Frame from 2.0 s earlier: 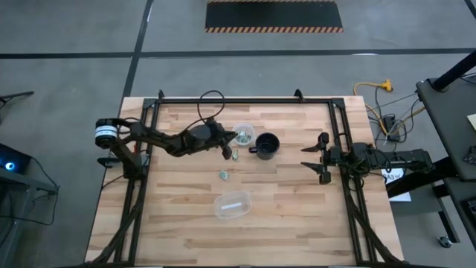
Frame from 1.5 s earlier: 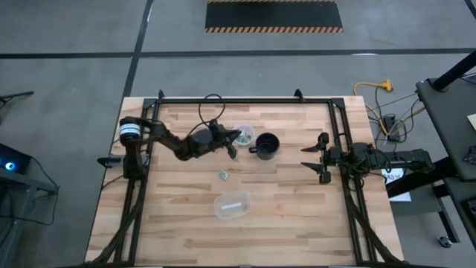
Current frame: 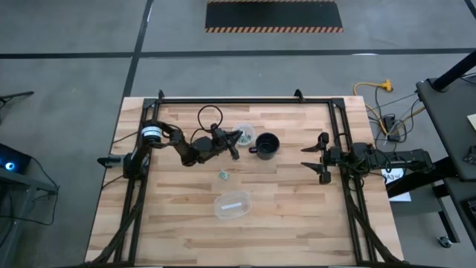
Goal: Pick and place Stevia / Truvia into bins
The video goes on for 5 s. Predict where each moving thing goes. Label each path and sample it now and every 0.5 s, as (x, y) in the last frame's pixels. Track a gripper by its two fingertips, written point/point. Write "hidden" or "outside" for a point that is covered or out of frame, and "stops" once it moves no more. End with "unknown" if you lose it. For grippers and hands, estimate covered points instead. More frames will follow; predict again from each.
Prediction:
robot's left gripper: (242, 131)/(242, 131) (241, 130)/(244, 134) (242, 130)/(245, 134) (234, 130)/(237, 135) (227, 135)/(230, 140) (230, 136)/(232, 141) (230, 136)/(232, 141) (230, 136)/(232, 141) (229, 132)/(235, 144) (229, 129)/(236, 144) (226, 134)/(233, 148)

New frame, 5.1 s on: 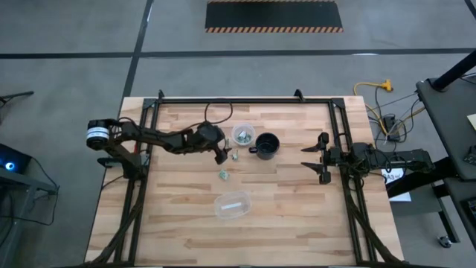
green and white sweetener packet: (225, 142) (225, 142) (225, 142) (225, 142) (225, 142) hidden hidden hidden (241, 133) (242, 135) (243, 136)
robot's left gripper: (225, 133)/(232, 147) (224, 135)/(231, 149) (226, 135)/(233, 148) (225, 134)/(232, 148) (227, 137)/(230, 144) (228, 139)/(228, 139) (229, 133)/(229, 133) (234, 132)/(234, 132) (239, 131)/(239, 131) (240, 129)/(241, 129) (239, 127)/(242, 132)

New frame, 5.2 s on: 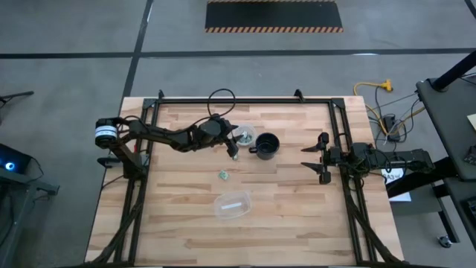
robot's left gripper: (238, 126)/(243, 133) (241, 134)/(245, 142) (237, 144)/(241, 151) (233, 147)/(238, 155) (236, 152)/(241, 159) (235, 151)/(241, 159) (232, 149)/(237, 156) (233, 149)/(239, 156) (238, 154)/(238, 155) (247, 156)/(247, 156) (248, 137)/(248, 137)

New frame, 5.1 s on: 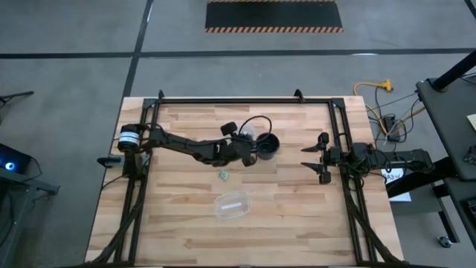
robot's left gripper: (250, 135)/(250, 135) (246, 127)/(246, 127) (245, 124)/(247, 126) (244, 124)/(247, 129) (246, 128)/(249, 135) (249, 138)/(252, 146) (237, 162)/(239, 171) (227, 169)/(231, 176) (224, 168)/(228, 174) (221, 167)/(226, 172) (222, 172)/(227, 177)

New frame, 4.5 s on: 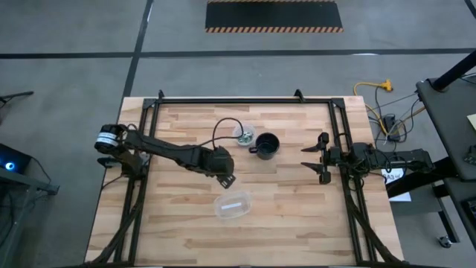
green and white sweetener packet: hidden hidden hidden hidden (266, 153) (256, 141) (245, 128) (244, 132) stops
robot's left gripper: (221, 167)/(226, 172) (222, 172)/(227, 177) (226, 175)/(230, 179) (241, 175)/(241, 175) (264, 155)/(264, 155) (239, 126)/(239, 126) (241, 129)/(241, 129) (242, 130)/(242, 130) (247, 128)/(248, 128) stops

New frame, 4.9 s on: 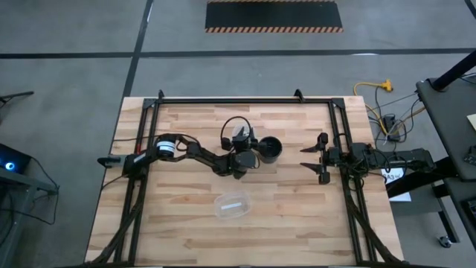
robot's left gripper: (244, 128)/(251, 128) (255, 125)/(262, 129) (282, 169)/(280, 177) (281, 157)/(281, 165) (269, 158)/(269, 166) (228, 147)/(229, 156) (217, 150)/(217, 158) (203, 150)/(203, 159) (198, 152)/(198, 160) (191, 154)/(191, 163) (189, 156)/(189, 164)

